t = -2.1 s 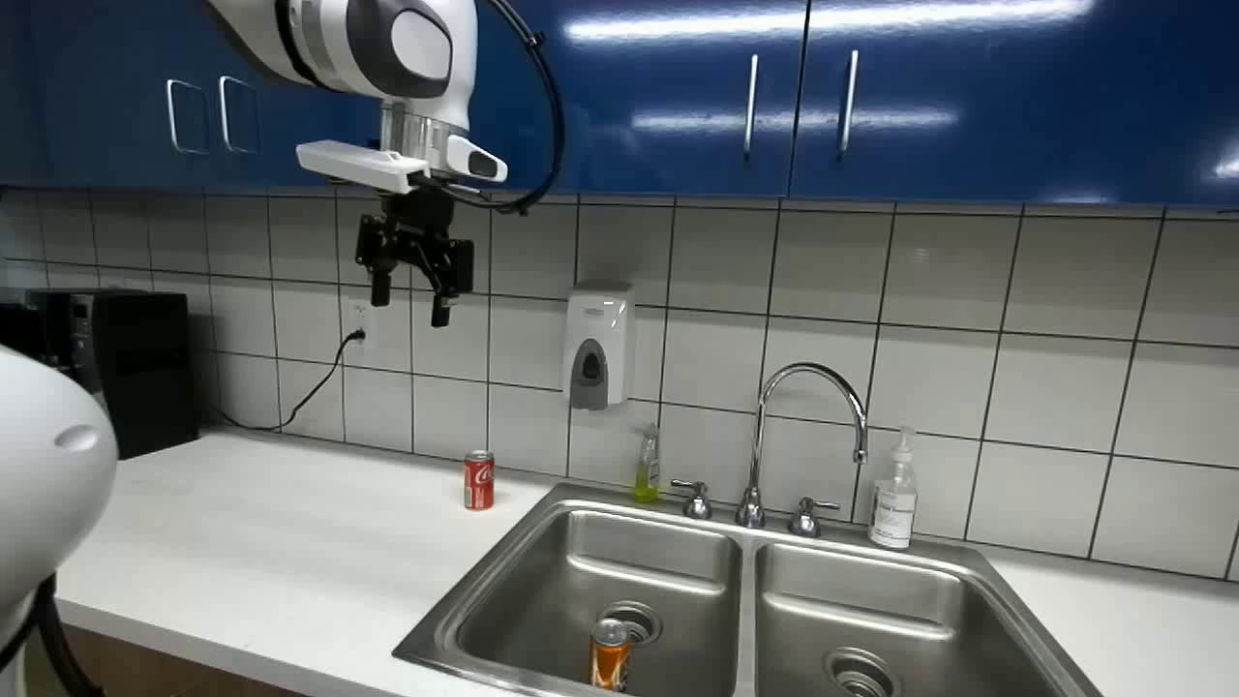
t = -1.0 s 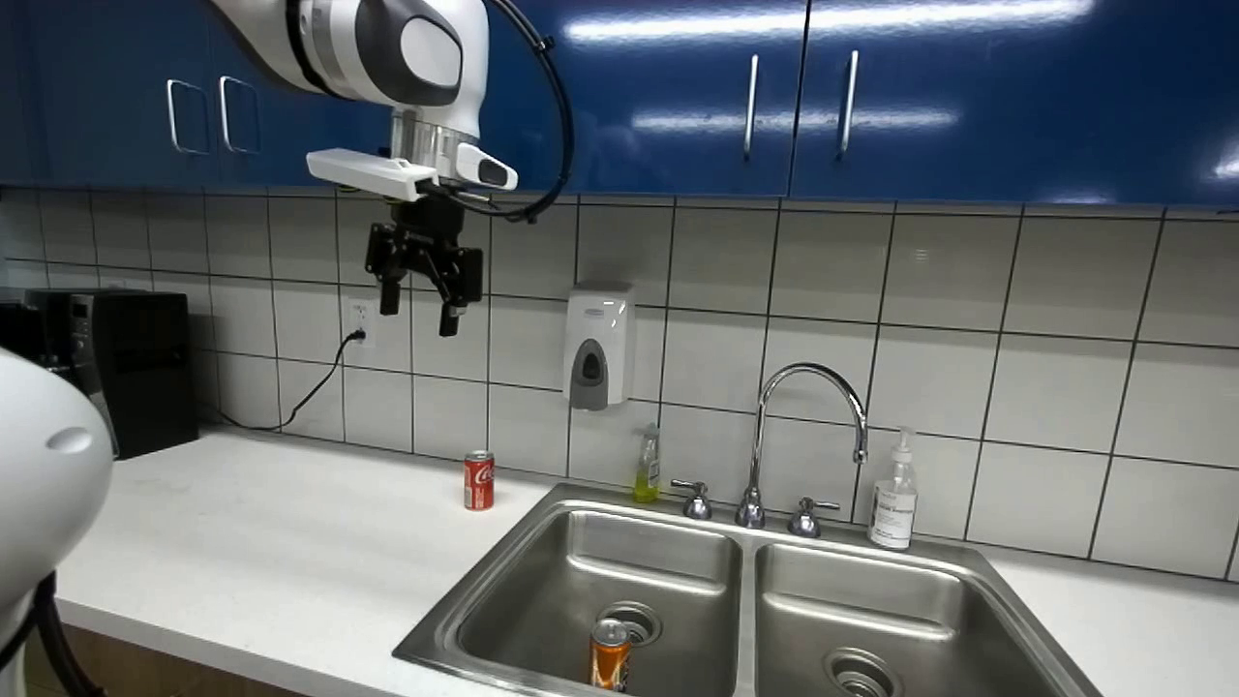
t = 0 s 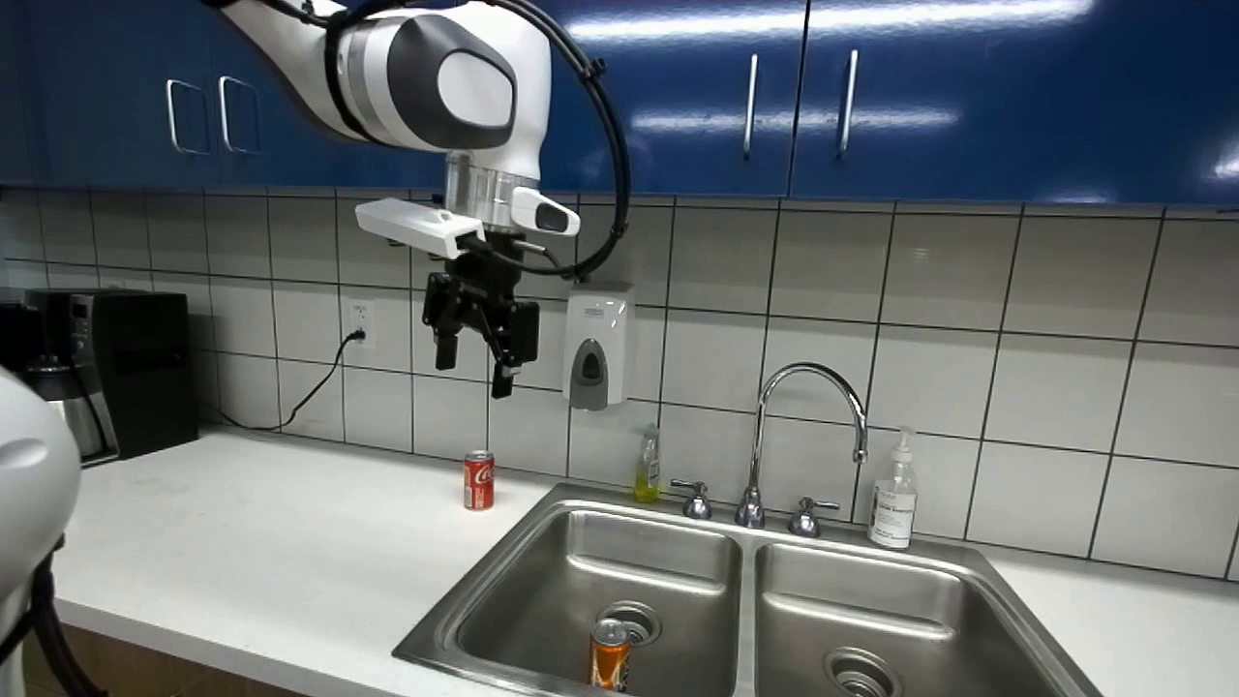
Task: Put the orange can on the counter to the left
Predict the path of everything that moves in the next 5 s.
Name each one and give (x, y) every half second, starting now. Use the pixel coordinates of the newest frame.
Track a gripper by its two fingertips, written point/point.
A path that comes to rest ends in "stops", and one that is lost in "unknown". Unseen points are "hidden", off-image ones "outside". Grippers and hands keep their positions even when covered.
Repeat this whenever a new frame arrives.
gripper: (503, 394)/(447, 370) (541, 447)/(486, 425) (573, 504)/(520, 484) (603, 554)/(551, 533) (634, 587)/(582, 565) (644, 623)/(593, 599) (637, 645)/(587, 621) (631, 656)/(580, 632) (630, 658)/(581, 634) (632, 662)/(583, 638) (628, 665)/(594, 649)

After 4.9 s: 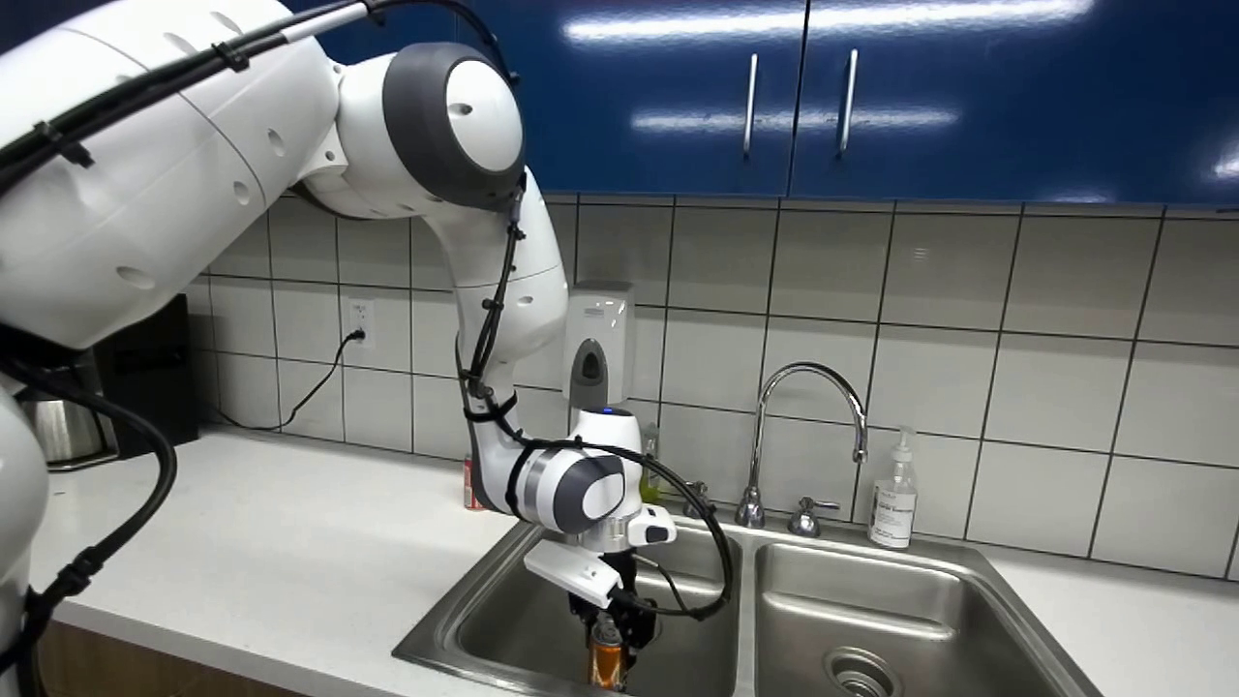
orange soda can: (610, 656) (609, 656) (604, 651) (598, 623) (581, 596) (556, 569) (512, 540) (463, 519) (412, 517) (371, 521) (359, 532)
gripper: (630, 665)/(591, 647) (628, 665)/(595, 649) (622, 657)/(589, 641) (618, 621)/(586, 607) (606, 596)/(572, 583) (579, 566)/(544, 554) (535, 533)/(499, 523) (488, 512)/(451, 504) (436, 512)/(397, 505) (393, 514)/(352, 508) (383, 527)/(343, 521)

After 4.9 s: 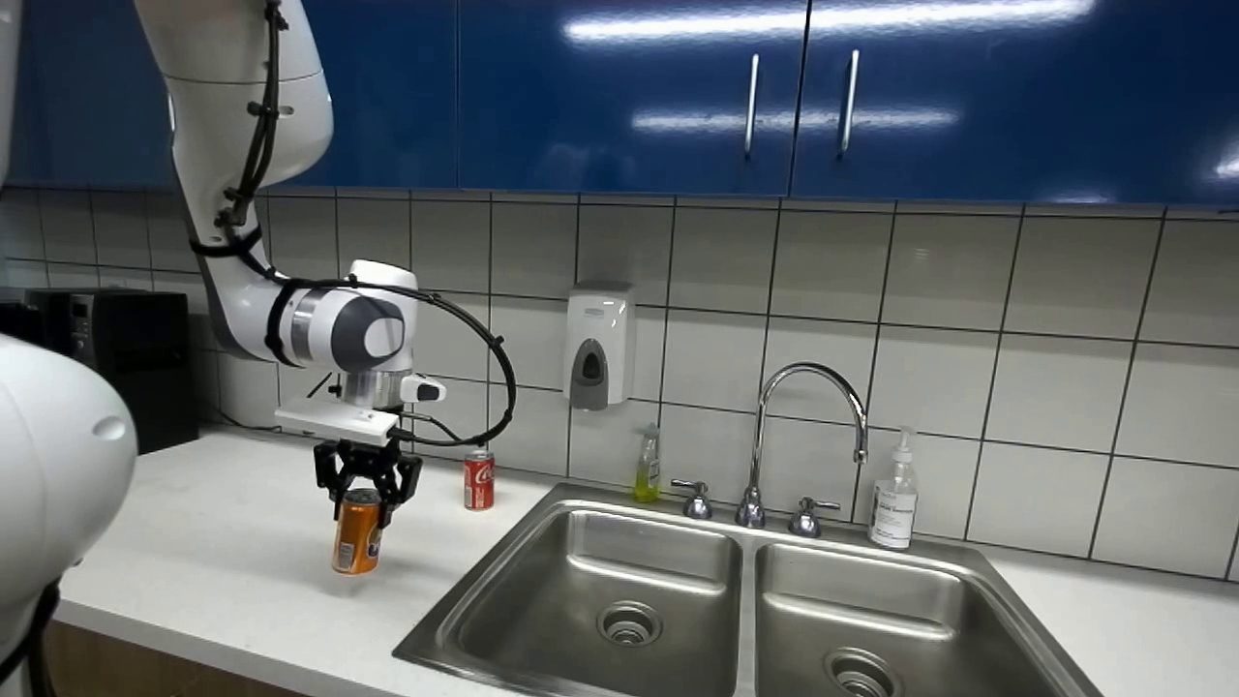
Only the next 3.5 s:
gripper: (383, 525)/(343, 519) (385, 540)/(346, 534) (390, 541)/(351, 535) (402, 536)/(343, 528) (404, 528)/(346, 521) (406, 500)/(349, 492) (415, 469)/(357, 460) (428, 445)/(366, 435)

